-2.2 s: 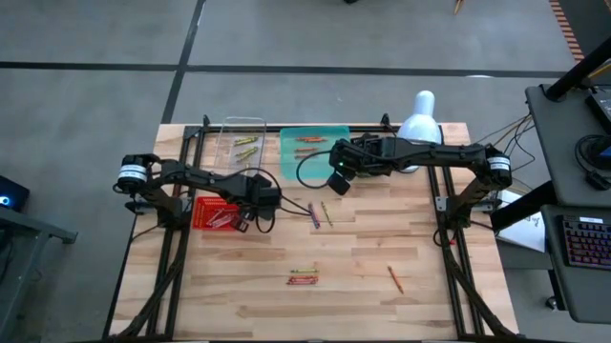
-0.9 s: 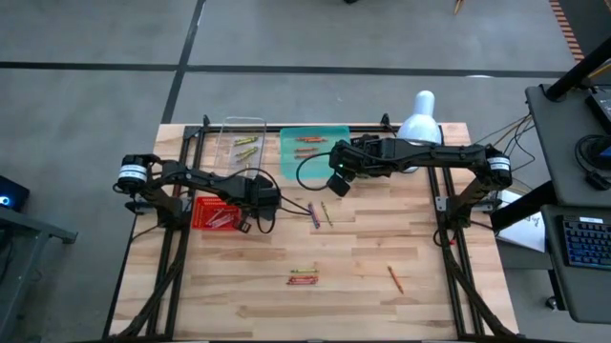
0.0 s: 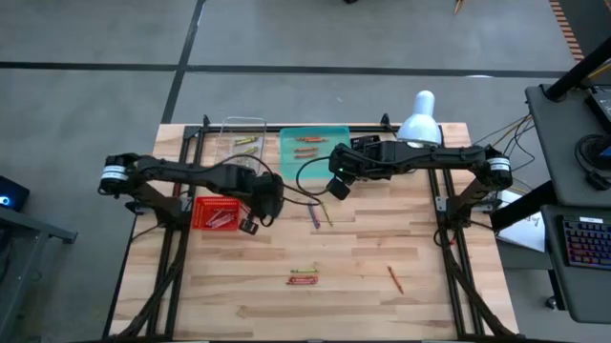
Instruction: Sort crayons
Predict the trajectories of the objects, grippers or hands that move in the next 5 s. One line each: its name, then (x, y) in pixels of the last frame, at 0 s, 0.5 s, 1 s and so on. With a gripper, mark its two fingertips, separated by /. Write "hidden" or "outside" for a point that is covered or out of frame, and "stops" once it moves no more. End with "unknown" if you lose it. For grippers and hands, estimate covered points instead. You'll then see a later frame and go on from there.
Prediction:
red crayon: hidden (268, 212) (267, 213) (267, 213) (269, 213) (269, 212) (268, 212) (268, 212) hidden hidden (222, 209)
robot's left gripper: (271, 213)/(271, 213) (269, 211)/(269, 211) (265, 215)/(265, 215) (261, 208)/(260, 210) (259, 205)/(258, 212) (270, 209)/(267, 217) (278, 203)/(274, 212) (277, 205)/(275, 210) (275, 207)/(275, 208) (260, 203)/(260, 203) (219, 211)/(219, 211)

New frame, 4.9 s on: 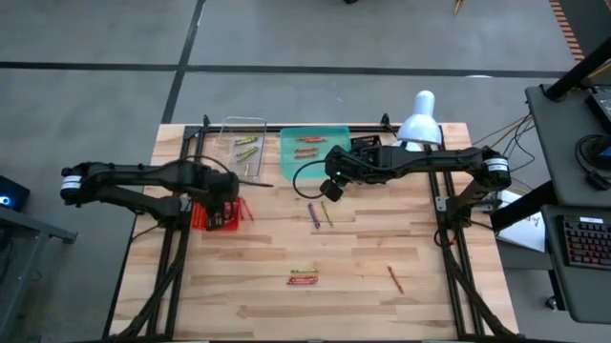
yellow-green crayon: (327, 213) (327, 213) (327, 213) (327, 213) (327, 213) (327, 213) hidden hidden (280, 150) (269, 136) (255, 137)
robot's left gripper: (223, 209)/(223, 209) (218, 206)/(218, 207) (217, 205)/(217, 209) (246, 188)/(247, 191) (257, 174)/(258, 177) (257, 174)/(258, 177) (262, 172)/(263, 176) (252, 165)/(253, 169) (238, 157)/(240, 161) (230, 152)/(231, 156) (228, 150)/(230, 154)
robot's right gripper: (332, 170)/(334, 167) (331, 171)/(334, 167) (332, 172)/(335, 168) (321, 195)/(324, 192) (325, 209)/(327, 207) (326, 212)/(328, 209) (327, 210)/(327, 210) (302, 187)/(302, 186) (280, 150)/(280, 149) (268, 131)/(269, 131) (255, 126)/(256, 126)

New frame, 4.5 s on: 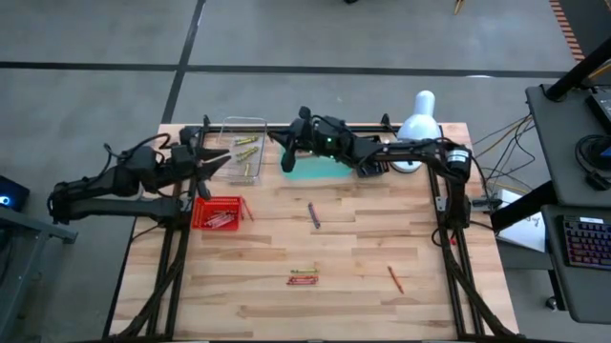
yellow-green crayon: (269, 136) (255, 137) (242, 137) (243, 150) stops
robot's left gripper: (230, 152)/(231, 156) (228, 150)/(230, 154) (225, 149)/(226, 153) (225, 149)/(226, 153) (225, 149)/(226, 153) (225, 150)/(227, 154) (238, 155)/(239, 159) (256, 161)/(257, 165) (269, 172)/(269, 176) (274, 172)/(275, 176) (276, 166)/(277, 170)
robot's right gripper: (268, 131)/(269, 131) (255, 126)/(256, 126) (242, 134)/(242, 133) (244, 147)/(244, 147) (244, 149)/(244, 147) (243, 149)/(245, 144) (269, 151)/(269, 148) (307, 189)/(308, 185) (329, 225)/(329, 222) (359, 234)/(361, 231) (397, 263)/(400, 261)

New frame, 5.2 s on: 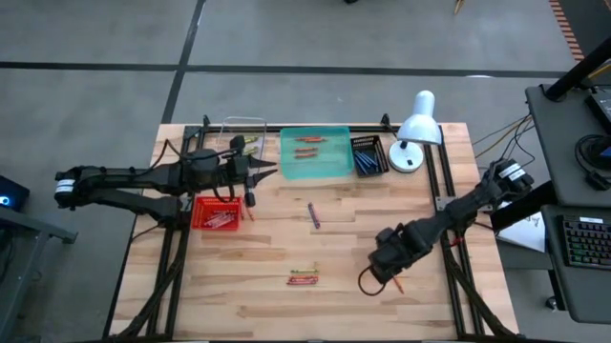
robot's right gripper: (395, 269)/(398, 267) (389, 275)/(396, 271) (391, 278)/(395, 275) (392, 274)/(392, 274) (349, 244)/(349, 244) (306, 174)/(306, 174) (308, 134)/(308, 133) (306, 142)/(306, 142) (315, 149)/(315, 149) stops

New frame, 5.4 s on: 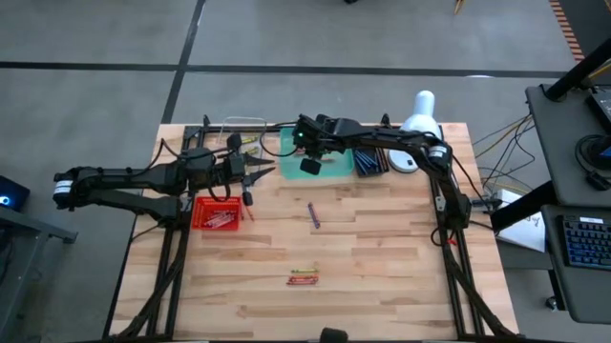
orange crayon: (247, 209) (247, 209) (247, 209) hidden hidden hidden hidden hidden hidden hidden (286, 196)
robot's left gripper: (274, 162)/(275, 166) (278, 167)/(279, 171) (282, 192)/(282, 196) (267, 208)/(267, 212) (249, 213)/(247, 217) (250, 210)/(248, 217) (253, 210)/(250, 216) (252, 212)/(251, 215) (258, 212)/(257, 212) (273, 205)/(273, 205) (288, 195)/(288, 195)
robot's right gripper: (310, 148)/(311, 146) (305, 167)/(305, 164) (317, 205)/(317, 202) (323, 217)/(323, 214) (324, 219)/(324, 216) (324, 220)/(324, 217) (323, 220)/(323, 217) (322, 220)/(322, 217) (322, 220)/(322, 217) (317, 220)/(318, 217) (302, 206)/(302, 203)

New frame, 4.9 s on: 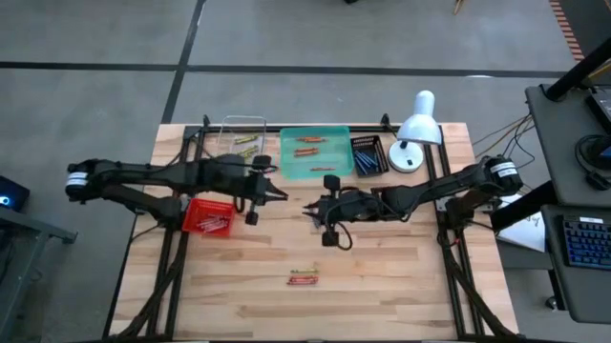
orange crayon: (285, 197) (289, 193) (297, 191) (299, 191) (301, 192) (304, 173) (307, 154) (305, 158) (304, 162) stops
robot's left gripper: (287, 197)/(287, 197) (289, 193)/(289, 193) (298, 191)/(298, 191) (300, 192)/(299, 192) (303, 192)/(303, 193) (294, 180)/(294, 190) (280, 179)/(281, 189) (275, 190)/(275, 200) (257, 205)/(257, 213) (246, 212)/(245, 220) (246, 212)/(246, 216)
robot's right gripper: (303, 211)/(303, 208) (298, 199)/(298, 195) (296, 198)/(296, 195) (295, 196)/(295, 192) (295, 195)/(295, 194) (306, 171)/(306, 171) (314, 145)/(315, 144) (312, 144)/(314, 141) (308, 154)/(309, 150) (310, 163)/(311, 159) (310, 164)/(311, 160)

